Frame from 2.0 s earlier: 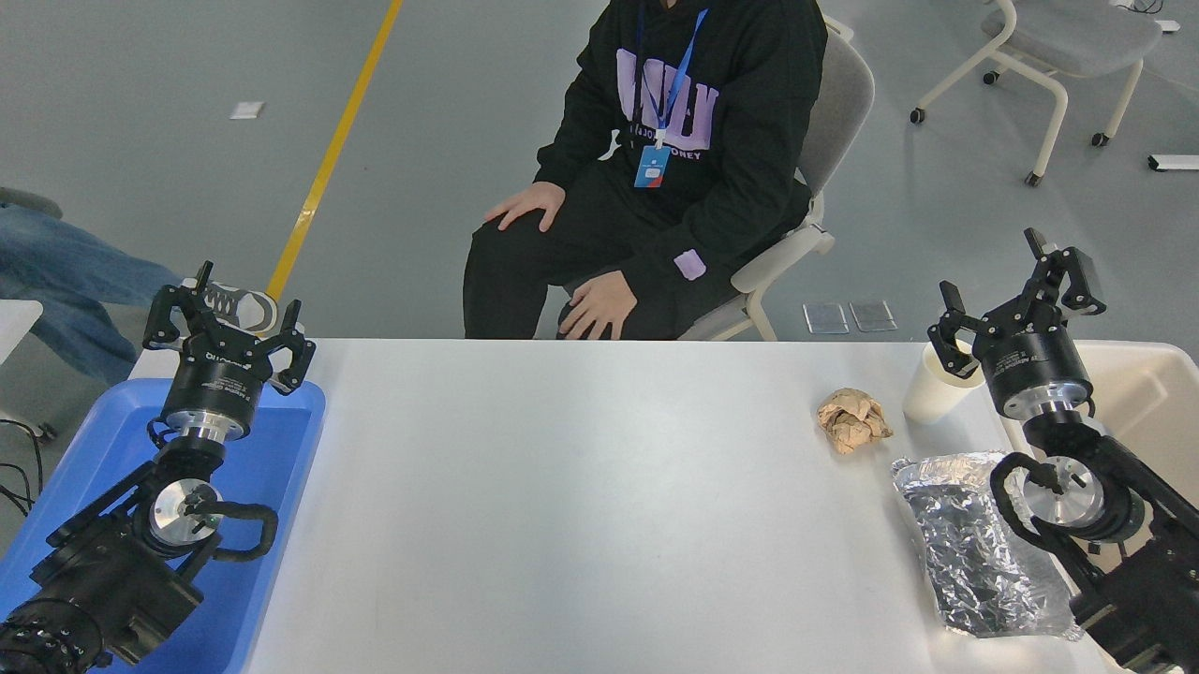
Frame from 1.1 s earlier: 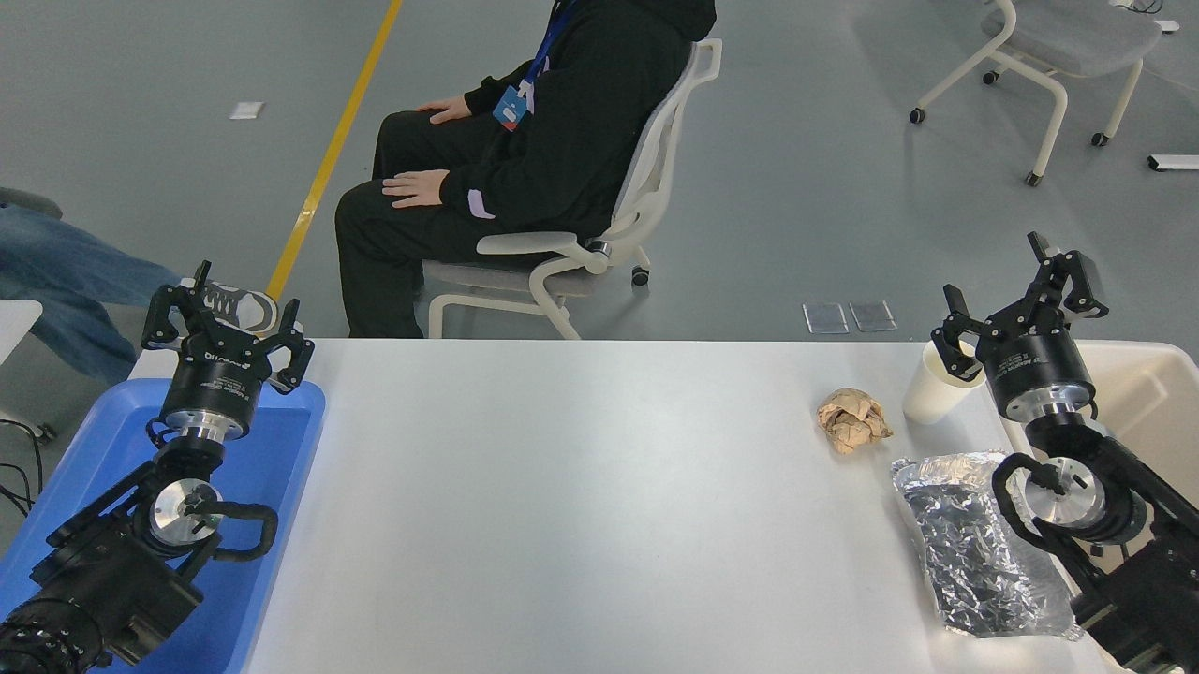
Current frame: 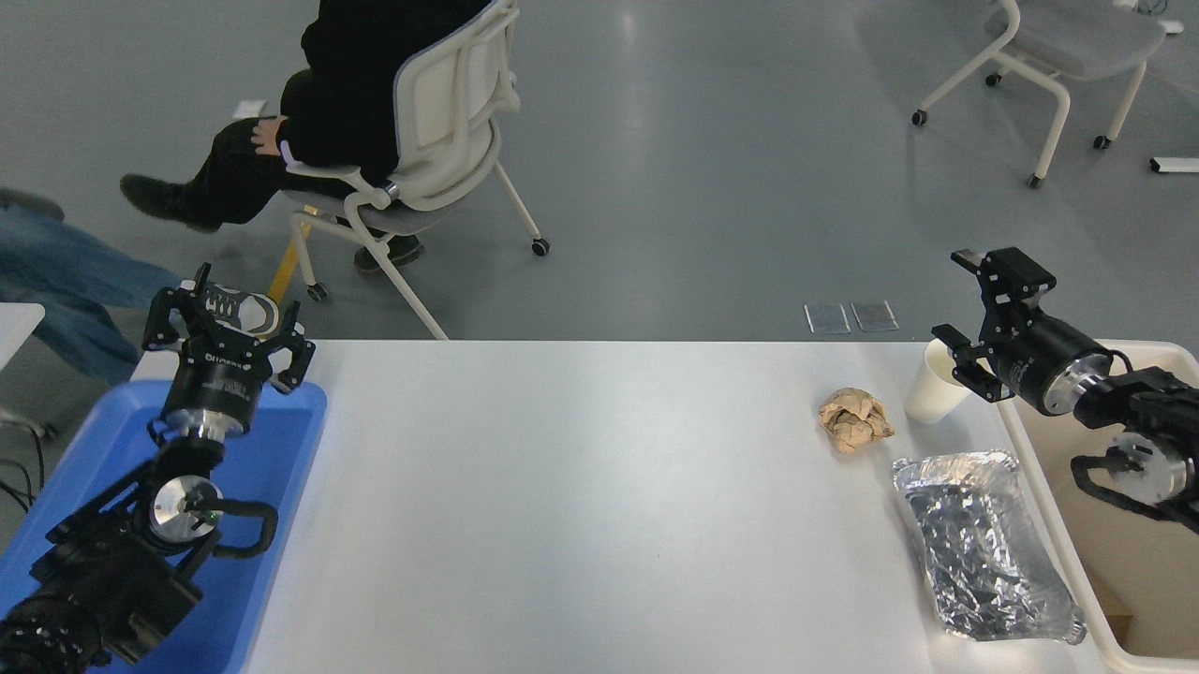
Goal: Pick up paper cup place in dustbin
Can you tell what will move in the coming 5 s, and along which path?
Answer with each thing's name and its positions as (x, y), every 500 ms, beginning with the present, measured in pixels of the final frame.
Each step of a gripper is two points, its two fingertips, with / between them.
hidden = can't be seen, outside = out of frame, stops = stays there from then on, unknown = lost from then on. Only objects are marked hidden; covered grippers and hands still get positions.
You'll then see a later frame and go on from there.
robot's right gripper: (960, 254)/(934, 323) (948, 269)/(988, 324) (897, 291)/(969, 329) (864, 271)/(954, 299) (923, 234)/(1033, 247) (930, 214)/(1040, 231) (945, 281)/(1040, 301) (957, 335)/(1039, 358) (949, 354)/(1022, 383) (947, 361)/(1011, 392) (960, 368)/(999, 390)

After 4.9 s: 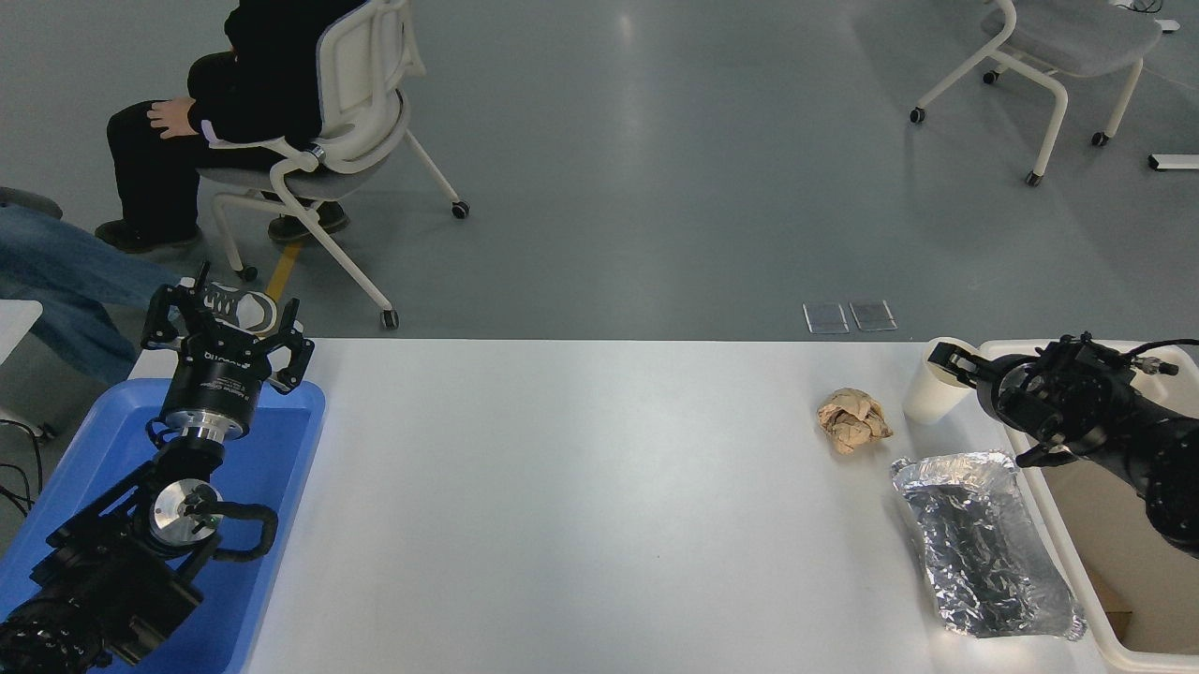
white paper cup: (944, 378) (944, 378) (946, 389) (970, 362) (952, 328) (960, 272) (1036, 225) (1143, 302) (1196, 426) (1189, 452) (1178, 451)
robot's right gripper: (959, 367)/(1000, 389) (969, 380)/(979, 385) (983, 389)/(983, 389) (1012, 367)/(1012, 367) (1013, 333)/(1013, 333) (1003, 253)/(1003, 253) (1069, 185)/(1069, 185) outside outside outside outside

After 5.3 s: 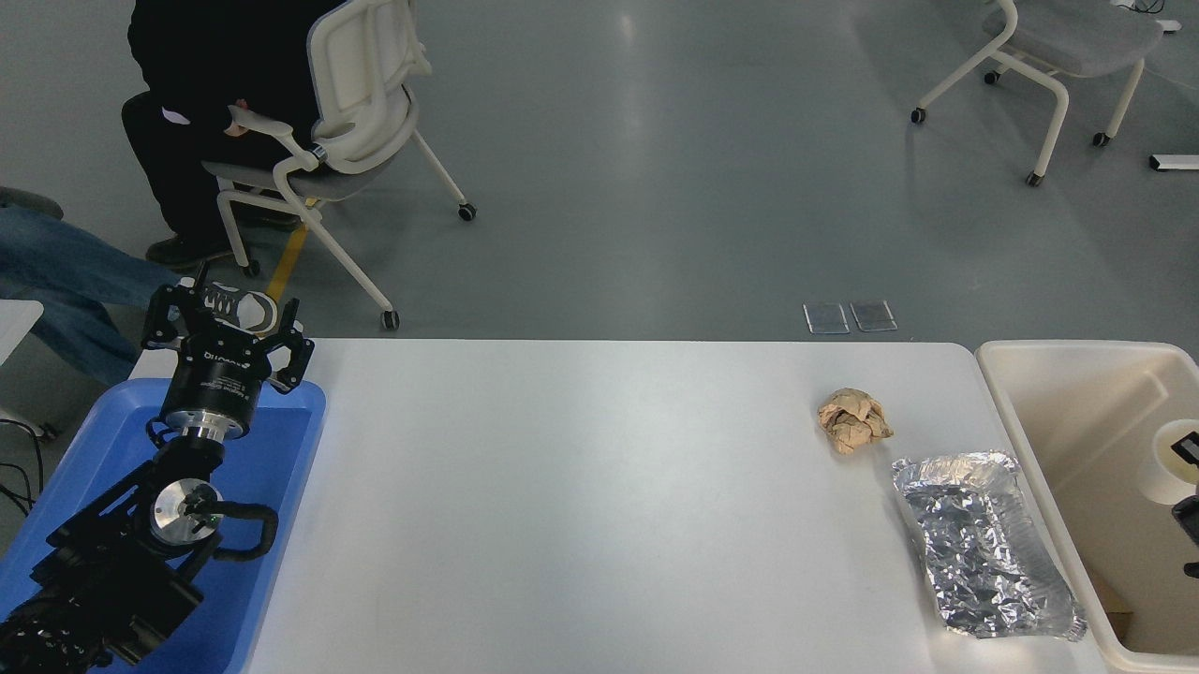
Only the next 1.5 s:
robot's right gripper: outside outside outside (1065, 340)/(1169, 379)

